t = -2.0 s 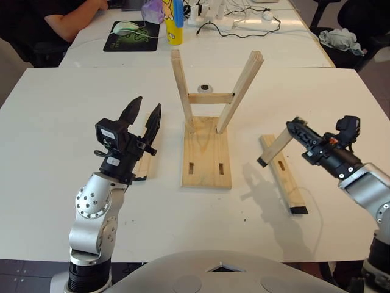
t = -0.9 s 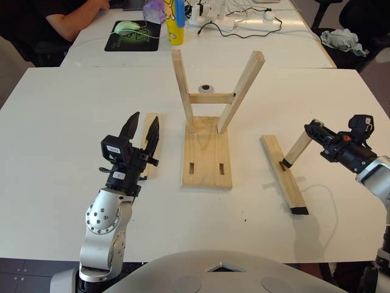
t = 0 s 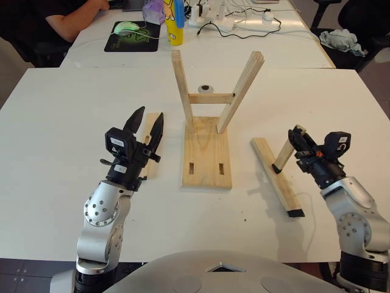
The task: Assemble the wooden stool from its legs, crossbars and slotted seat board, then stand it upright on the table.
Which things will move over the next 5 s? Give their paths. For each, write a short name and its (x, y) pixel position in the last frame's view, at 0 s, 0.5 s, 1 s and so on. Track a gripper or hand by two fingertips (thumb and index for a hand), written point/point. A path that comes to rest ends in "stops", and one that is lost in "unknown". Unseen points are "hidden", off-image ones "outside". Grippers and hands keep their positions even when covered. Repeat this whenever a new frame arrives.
short wooden crossbar with black-taped ends: (288, 150) (287, 156) (285, 163) (278, 153) (269, 138) (262, 130) (255, 128) (249, 132) (276, 133) (283, 151) (282, 154)
slotted wooden stool leg: (277, 176) (277, 184) (276, 191) (271, 186) (265, 179) (263, 176) stops
left gripper: (144, 106)/(163, 112) (152, 103)/(169, 111) (160, 100)/(175, 110) (187, 111)/(201, 120) (218, 126)/(231, 134) (235, 137)/(246, 144) (243, 145)/(252, 151) (222, 141)/(232, 149) (222, 133)/(234, 140) (206, 130)/(219, 135) (201, 130)/(214, 134)
right gripper: (289, 131)/(297, 126) (287, 136)/(295, 134) (285, 142)/(294, 141) (280, 131)/(288, 129) (274, 114)/(282, 112) (267, 107)/(276, 104) (260, 105)/(269, 103) (260, 119)/(270, 117) (286, 122)/(297, 119) (291, 139)/(302, 135) (288, 142)/(298, 137)

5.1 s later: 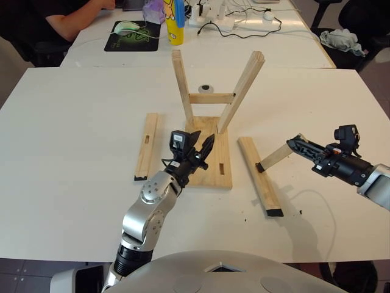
short wooden crossbar with black-taped ends: (281, 153) (279, 152) (277, 151) (275, 150) (275, 149) (266, 137) (257, 125) (252, 117) (251, 116) (250, 117) (255, 114)
slotted wooden stool leg: (260, 175) (260, 175) (260, 175) (261, 175) (261, 173) (256, 158) (250, 143) (247, 138) stops
left gripper: (201, 131)/(214, 134) (201, 132)/(214, 136) (200, 133)/(213, 137) (198, 133)/(211, 136) (202, 135)/(214, 139) (207, 135)/(220, 140) (213, 134)/(225, 140) (212, 130)/(225, 136) stops
right gripper: (287, 142)/(297, 136) (284, 139)/(294, 134) (282, 137)/(291, 131) (278, 137)/(287, 131) (278, 136)/(288, 131) (267, 125)/(276, 121) (256, 114)/(264, 111) (251, 107)/(259, 103) (249, 106)/(257, 102) (249, 106)/(257, 102) (244, 129)/(260, 126)

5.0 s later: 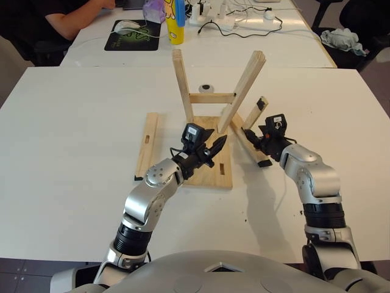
short wooden crossbar with black-taped ends: (255, 114) (250, 117) (269, 122) (287, 128) (283, 125) stops
slotted wooden stool leg: (246, 137) (246, 137) (262, 142) (278, 147) (273, 145) stops
right gripper: (244, 129)/(260, 126) (243, 143)/(261, 136) (258, 150)/(275, 145) (274, 157)/(289, 154) (268, 135)/(289, 132) (292, 62)/(317, 58) (295, 64)/(306, 62) (292, 74)/(300, 73) (288, 84)/(294, 83) (292, 73)/(296, 72) (288, 75)/(293, 74)

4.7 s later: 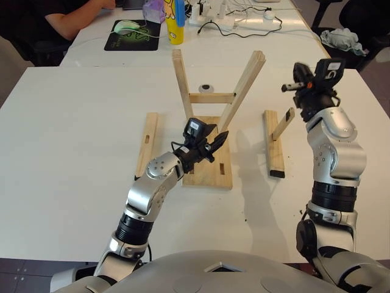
short wooden crossbar with black-taped ends: (283, 125) (285, 127) (285, 126) (285, 126) (285, 126) (285, 126) (292, 126) (297, 115) (349, 61) (338, 5) (289, 65)
slotted wooden stool leg: (274, 143) (275, 145) (275, 145) (275, 145) (275, 145) (275, 145) (276, 144) (281, 133) (316, 79) (305, 27) (239, 106)
left gripper: (217, 125)/(229, 131) (216, 125)/(229, 131) (213, 127)/(225, 132) (210, 129)/(222, 133) (202, 132)/(215, 136) (211, 137)/(224, 140) (219, 135)/(232, 140) (215, 133)/(229, 139) (195, 121)/(214, 129) (194, 104)/(216, 115) (206, 97)/(215, 107)
right gripper: (295, 63)/(300, 62) (283, 83)/(288, 82) (297, 104)/(302, 103) (311, 126)/(316, 123) (271, 154)/(275, 151) (262, 157)/(285, 152) (269, 156)/(285, 155) (276, 144)/(289, 143) (308, 93)/(323, 95) (314, 60)/(332, 56) (261, 134)/(267, 120)

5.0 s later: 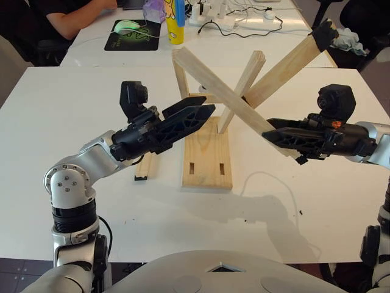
short wooden crossbar with black-taped ends: (289, 65) (281, 76) (274, 87) (252, 87) (220, 80) (188, 74) (181, 74) (191, 81) (200, 93) (209, 109) (211, 120)
slotted wooden stool leg: (239, 106) (235, 117) (231, 128) (212, 126) (182, 116) (153, 106) (147, 102) (156, 102) (165, 109) (173, 120) (176, 129)
wooden seat board with two legs attached: (212, 129) (212, 129) (212, 129) (212, 129) (212, 129) (212, 129) (211, 125) (210, 117) (209, 114) stops
left gripper: (206, 97)/(215, 107) (204, 104)/(215, 112) (202, 110)/(215, 118) (185, 108)/(198, 115) (159, 100)/(172, 106) (133, 92)/(145, 97) (131, 89)/(143, 97) (145, 90)/(157, 101) (156, 96)/(168, 110) (165, 108)/(177, 123) (169, 117)/(180, 132)
right gripper: (261, 134)/(267, 120) (257, 143)/(262, 128) (253, 153)/(256, 137) (246, 164)/(248, 146) (235, 177)/(237, 156) (225, 190)/(227, 166) (222, 182)/(225, 158) (223, 160)/(230, 139) (222, 152)/(229, 139) (218, 152)/(223, 150) (213, 154)/(217, 153)

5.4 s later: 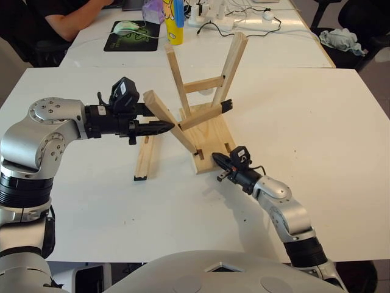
short wooden crossbar with black-taped ends: (206, 115) (214, 116) (212, 118) (215, 122) (218, 125) (221, 128) (224, 131) (227, 134) (231, 133) stops
slotted wooden stool leg: (171, 123) (177, 124) (177, 125) (180, 128) (183, 129) (186, 131) (189, 132) (193, 134) (196, 133) (199, 134) (201, 136)
wooden seat board with two legs attached: (208, 114) (208, 114) (208, 114) (209, 114) (211, 115) (213, 116) (216, 117) (218, 118) stops
left gripper: (164, 110)/(175, 126) (171, 110)/(181, 126) (171, 112)/(181, 127) (174, 115)/(184, 130) (178, 117)/(188, 133) (183, 119)/(191, 135) (187, 120)/(195, 137) (191, 122)/(199, 140) (195, 122)/(202, 139) (194, 123)/(201, 141) (190, 127)/(197, 143)
human hand: (108, 0)/(113, 1) (113, 1)/(118, 4) (113, 1)/(118, 4) (113, 1)/(118, 5) (115, 2)/(120, 7) (117, 3)/(122, 9) (119, 4)/(124, 11) (121, 7)/(126, 13) (120, 7)/(126, 13) (119, 6)/(125, 13) (117, 6)/(123, 12)

